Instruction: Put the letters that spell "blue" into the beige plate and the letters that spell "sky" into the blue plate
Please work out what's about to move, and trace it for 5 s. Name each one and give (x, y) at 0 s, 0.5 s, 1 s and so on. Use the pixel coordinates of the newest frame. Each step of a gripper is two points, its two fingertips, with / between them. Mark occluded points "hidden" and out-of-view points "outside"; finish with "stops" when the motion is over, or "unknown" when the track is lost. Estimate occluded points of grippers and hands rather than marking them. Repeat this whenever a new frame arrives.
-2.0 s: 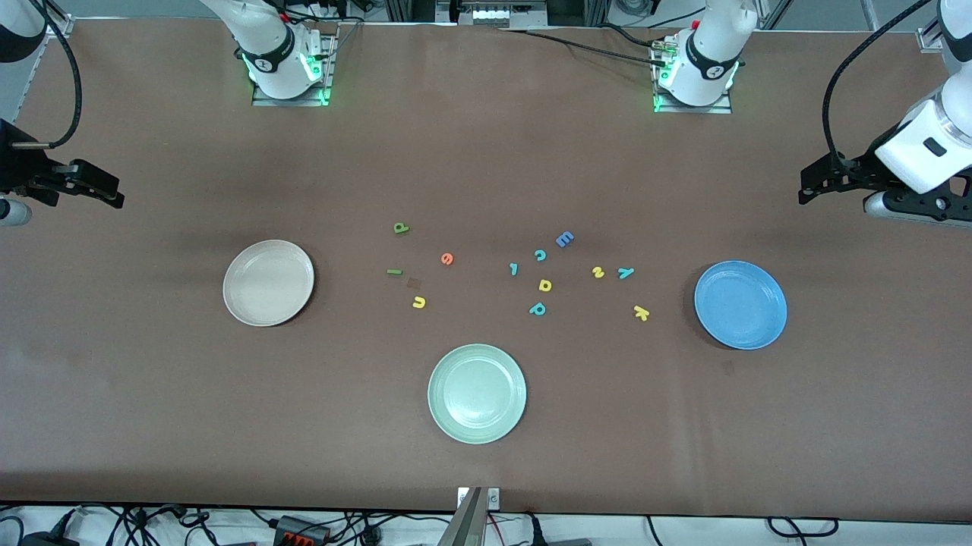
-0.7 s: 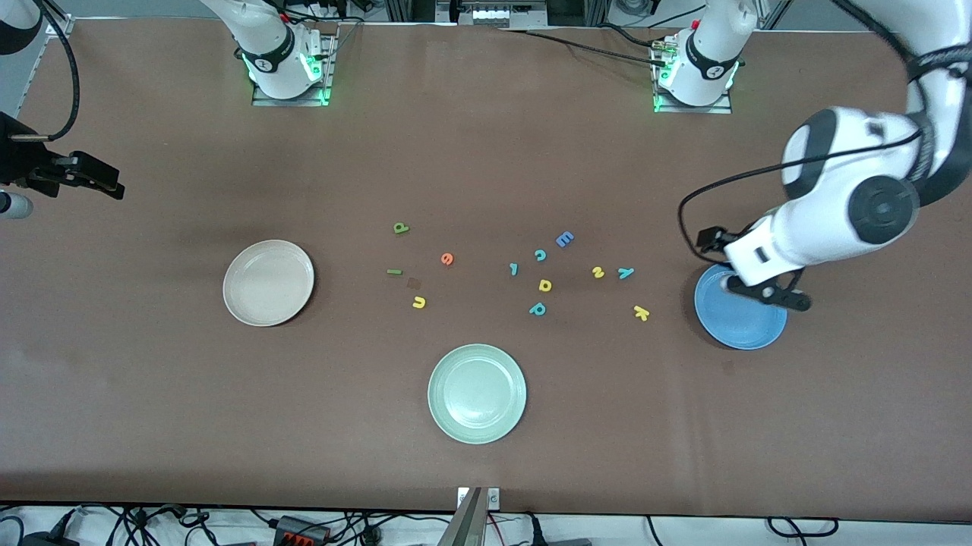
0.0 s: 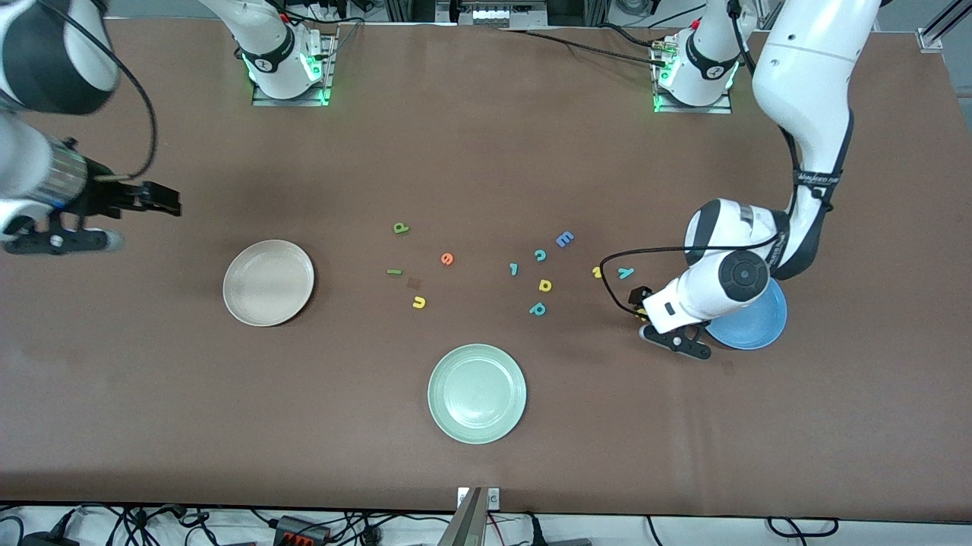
green letter b: (401, 229) (401, 229) (401, 229) hidden (401, 229) (401, 229) (401, 229) (401, 230) (401, 230) (342, 253) hidden
yellow letter k: (641, 312) hidden hidden hidden hidden hidden (724, 296) stops
robot's left gripper: (638, 307)/(677, 321) (620, 304)/(657, 319) (626, 308)/(652, 318) (633, 309)/(647, 315) (676, 291)/(692, 298) (721, 285)/(743, 298) (644, 274)/(686, 284) (609, 276)/(650, 270) (621, 281)/(658, 274) (614, 274)/(646, 269) (619, 273)/(637, 270)
robot's right gripper: (124, 211)/(177, 210) (212, 251)/(258, 244) (284, 265)/(326, 261) (348, 255)/(388, 250) (374, 241)/(412, 237) (385, 231)/(422, 226) (389, 229)/(419, 225) (392, 229)/(415, 225) (397, 229)/(411, 227) (329, 263)/(345, 263) (275, 278)/(290, 278)

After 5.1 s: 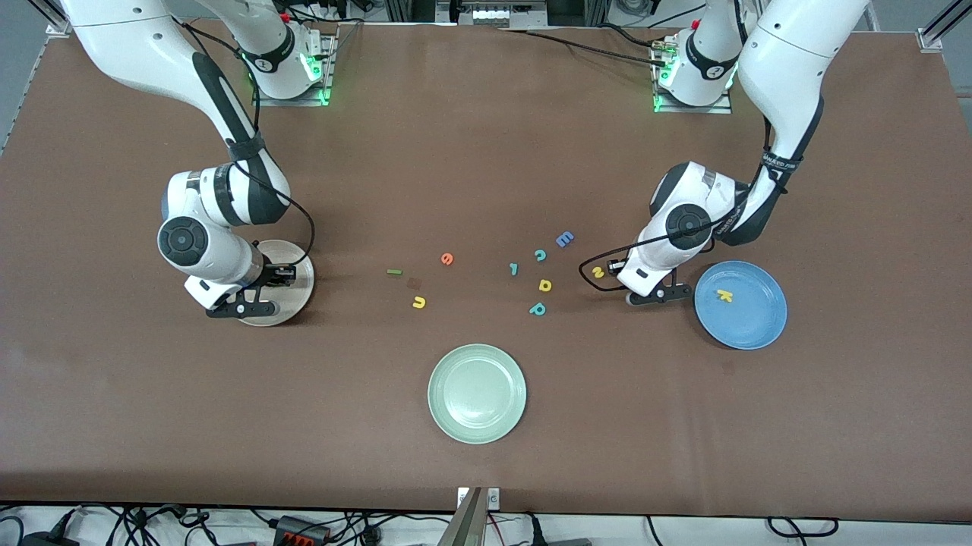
yellow letter s: (598, 271) (598, 271) (598, 271) (598, 271) hidden hidden hidden hidden hidden (738, 318) hidden
robot's left gripper: (621, 273)/(635, 271) (643, 265)/(659, 263) (733, 269)/(749, 271) (699, 269)/(736, 277) (614, 274)/(655, 270) (580, 275)/(613, 267) (588, 274)/(604, 270) (604, 276)/(612, 273) (686, 289)/(697, 289) (740, 307)/(755, 312) (724, 296)/(766, 312)
robot's right gripper: (273, 280)/(289, 279) (306, 286)/(348, 281) (401, 258)/(440, 245) (438, 260)/(465, 249) (444, 260)/(463, 252) (445, 263)/(461, 256) (435, 273)/(446, 269) (329, 283)/(342, 281) (274, 275)/(286, 274) (251, 274)/(268, 273) (277, 296)/(318, 288)

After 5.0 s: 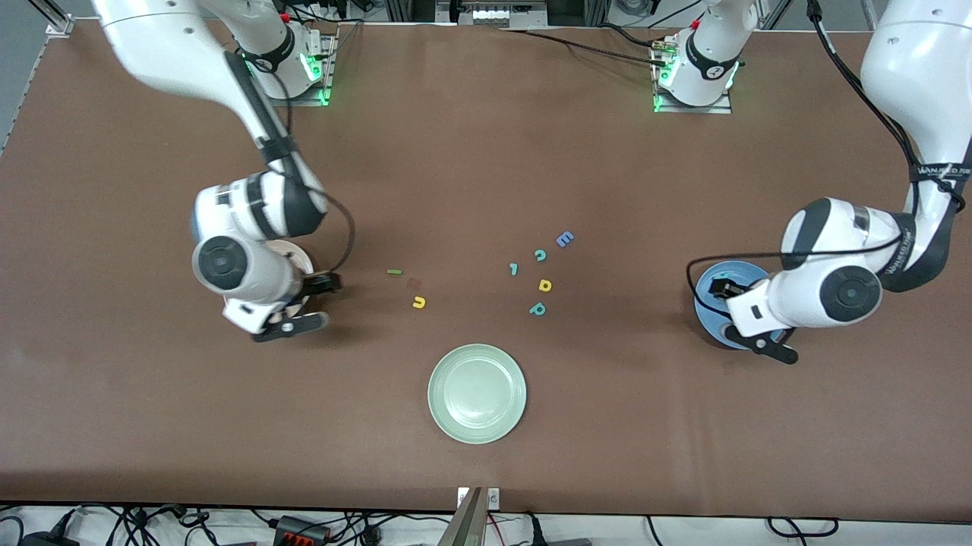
robot's left gripper: (719, 294)/(762, 311) (730, 271)/(778, 291) (834, 239)/(899, 250) (827, 232)/(891, 238) (830, 177)/(897, 183) (829, 194)/(895, 199) (830, 194)/(897, 199) (829, 194)/(896, 199) (827, 194)/(894, 199) (826, 194)/(893, 199) (834, 194)/(901, 198)
robot's right gripper: (289, 296)/(330, 288) (377, 291)/(417, 294) (403, 294)/(440, 305) (406, 301)/(433, 311) (410, 301)/(435, 310) (419, 304)/(430, 308) (394, 314)/(405, 317) (286, 293)/(297, 295) (268, 262)/(279, 263) (262, 263)/(290, 265) (321, 277)/(361, 269)

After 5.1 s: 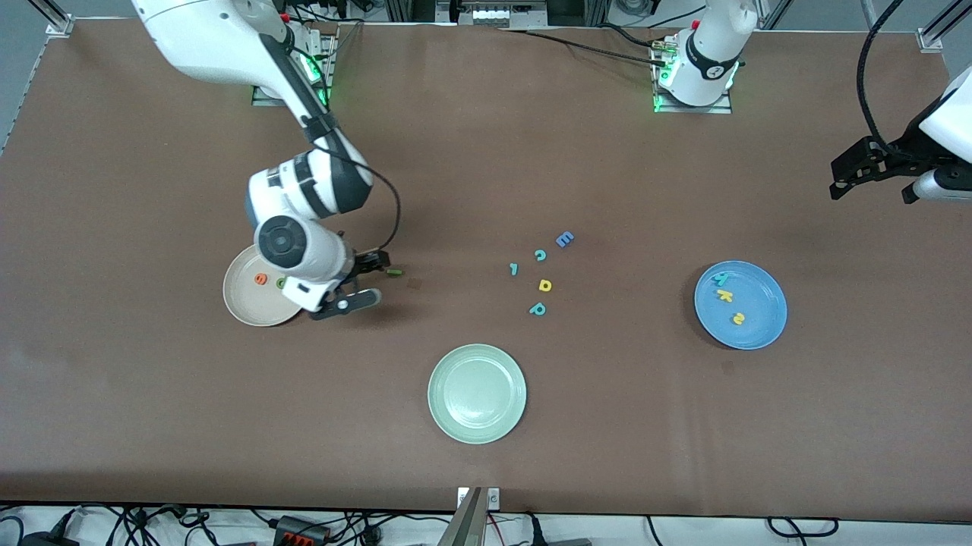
green letter l: (393, 271) hidden hidden hidden hidden hidden hidden hidden hidden hidden (279, 275)
robot's right gripper: (340, 277)/(380, 267) (375, 283)/(405, 255) (373, 290)/(392, 256) (384, 287)/(395, 260) (389, 286)/(396, 266) (393, 279)/(394, 274) (367, 296)/(369, 292) (278, 298)/(281, 294) (281, 275)/(284, 272) (272, 284)/(292, 264) (219, 282)/(260, 254)

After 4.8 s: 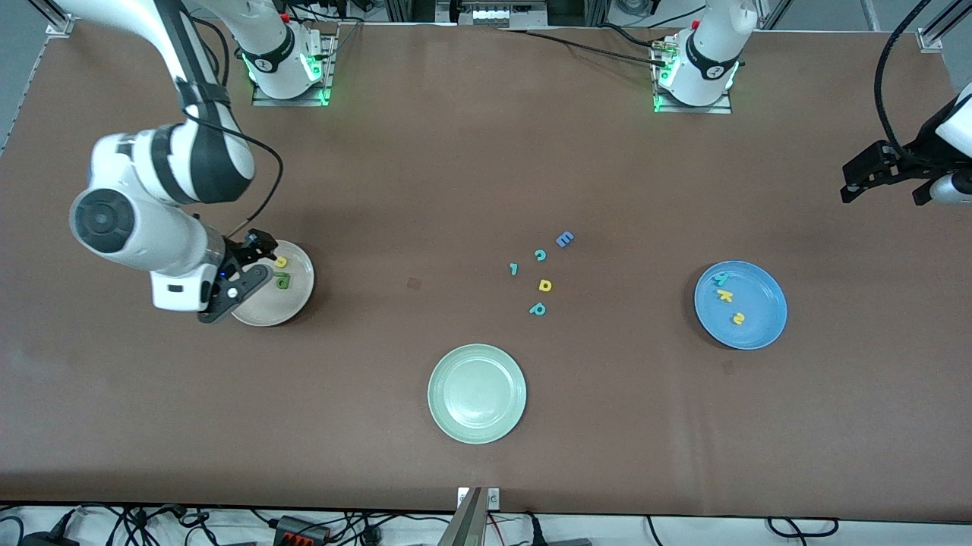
robot's right gripper: (234, 285)/(271, 256) (176, 284)/(224, 259) (134, 259)/(187, 254) (26, 234)/(83, 240) (36, 228)/(94, 232) (58, 205)/(115, 207) (59, 201)/(116, 204) (59, 200)/(116, 203) (57, 199)/(114, 202) (49, 198)/(105, 202) (49, 198)/(105, 202)

